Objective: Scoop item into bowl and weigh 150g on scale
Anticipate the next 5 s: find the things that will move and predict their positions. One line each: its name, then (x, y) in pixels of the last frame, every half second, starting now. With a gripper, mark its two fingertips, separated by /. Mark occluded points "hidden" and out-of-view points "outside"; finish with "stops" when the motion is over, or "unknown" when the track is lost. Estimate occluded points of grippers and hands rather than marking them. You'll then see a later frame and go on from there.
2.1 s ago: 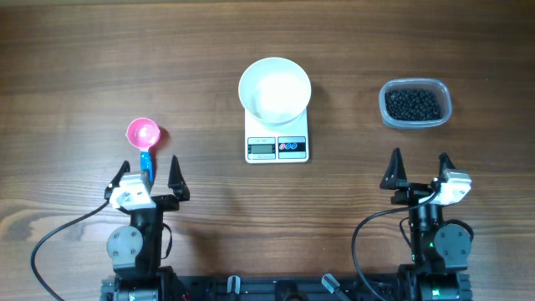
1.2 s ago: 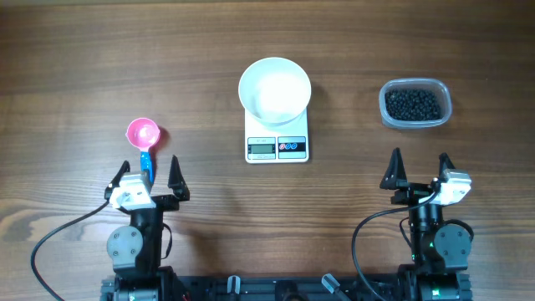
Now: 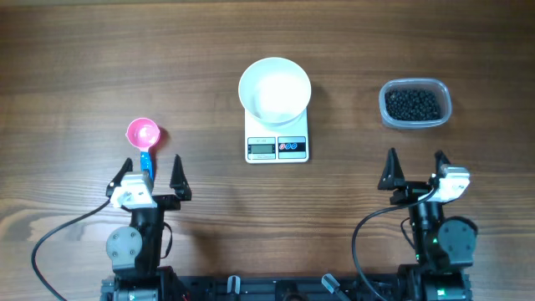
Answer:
pink scoop with blue handle: (144, 144) (144, 144) (144, 144) (144, 144) (143, 143) (136, 106) (183, 42) (251, 30) (285, 42) (291, 44) (308, 36)
robot's left gripper: (132, 159)/(177, 156) (144, 125)/(187, 127) (159, 96)/(197, 95) (125, 131)/(150, 120) (125, 133)/(143, 127) (138, 125)/(138, 125) (168, 24)/(168, 24) (259, 33)/(259, 32) (278, 50)/(278, 49) (282, 51)/(282, 51) (269, 62)/(279, 36)
robot's right gripper: (392, 149)/(437, 151) (371, 117)/(416, 110) (355, 84)/(393, 78) (350, 85)/(386, 81) (350, 85)/(386, 81) (350, 83)/(386, 82) (322, 52)/(346, 50) (303, 51)/(321, 48) (305, 59)/(318, 56) (307, 60)/(314, 59) (323, 53)/(324, 53)

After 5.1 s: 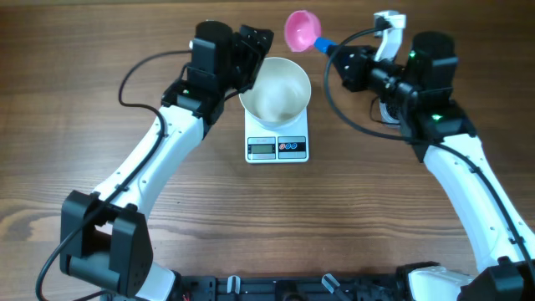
pink scoop with blue handle: (311, 35) (341, 36) (346, 44) (348, 47) (349, 48) stops
robot's left gripper: (263, 58)/(273, 34) (273, 73)/(282, 71) (295, 144)/(295, 144) (291, 144)/(291, 144) (288, 143)/(288, 143) (286, 144)/(286, 144) (284, 145)/(284, 145) (285, 130)/(285, 130) (237, 138)/(256, 145) (225, 137)/(247, 145) (215, 145)/(252, 157)
robot's right gripper: (330, 50)/(331, 50) (360, 51)/(361, 51) (362, 58)/(363, 59) (362, 60)/(364, 61) stops

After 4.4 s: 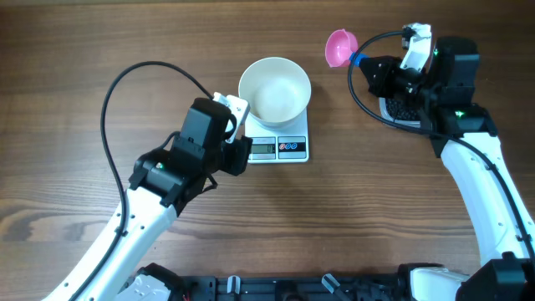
pink scoop with blue handle: (349, 51) (350, 51) (351, 52) (351, 52) (351, 55) (351, 56) (351, 58) (350, 60) stops
robot's left gripper: (226, 133)/(250, 142) (215, 145)/(252, 157) (217, 137)/(254, 153) (217, 137)/(254, 153) (218, 134)/(255, 150) (218, 133)/(255, 150) (218, 133)/(255, 149) (218, 132)/(255, 149) (218, 132)/(255, 150) (220, 142)/(254, 167) (220, 146)/(253, 171)

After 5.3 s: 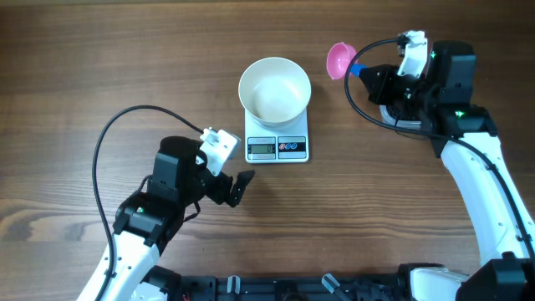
pink scoop with blue handle: (350, 64) (371, 42) (411, 39) (404, 70) (408, 103) (421, 103) (434, 105) (443, 107) (446, 107) (443, 106) (438, 105)
robot's right gripper: (363, 73)/(365, 73) (384, 52)/(386, 52) (417, 47)/(419, 48) (415, 61)/(417, 62) (415, 107)/(417, 107) (441, 106)/(443, 106) (446, 107)/(448, 107) (453, 112)/(455, 112) (453, 111)/(455, 111) (451, 111)/(453, 111) (441, 109)/(443, 109)

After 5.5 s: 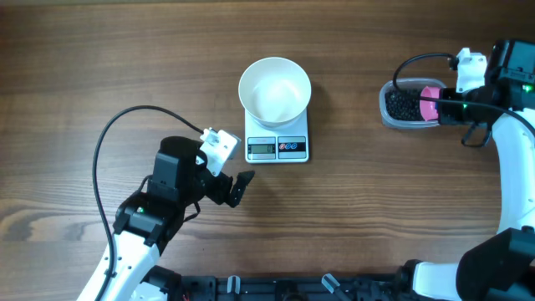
pink scoop with blue handle: (434, 104) (436, 98) (431, 100) (421, 99) (419, 103) (422, 104) (422, 104) (425, 105) (436, 105) (427, 89) (349, 74)
robot's right gripper: (443, 107)/(445, 107) (448, 99)/(450, 99) (437, 104)/(439, 104) (416, 109)/(418, 109) (425, 111)/(426, 111) (432, 113)/(433, 114) (425, 111)/(426, 112) (436, 116)/(436, 117) (456, 118)/(457, 119) (449, 105)/(449, 106) (375, 85)/(375, 85)

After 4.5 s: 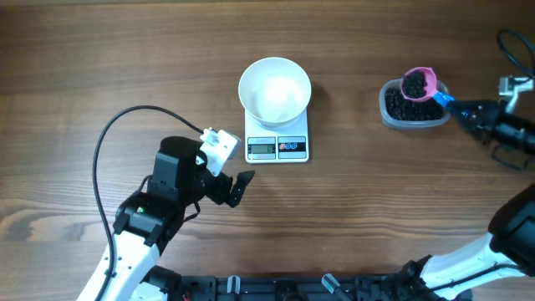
pink scoop with blue handle: (427, 89) (349, 74) (303, 83) (289, 79) (281, 79) (396, 78) (427, 88) (428, 94) (429, 99) (427, 103) (421, 105)
robot's right gripper: (449, 105)/(449, 106) (375, 85)/(375, 85) (321, 88)/(322, 88) (306, 88)/(307, 87) (294, 90)/(295, 89) (409, 82)/(411, 81) (434, 108)/(436, 108) (416, 113)/(418, 113) (435, 111)/(437, 112) (429, 108)/(430, 109) (421, 116)/(422, 116)

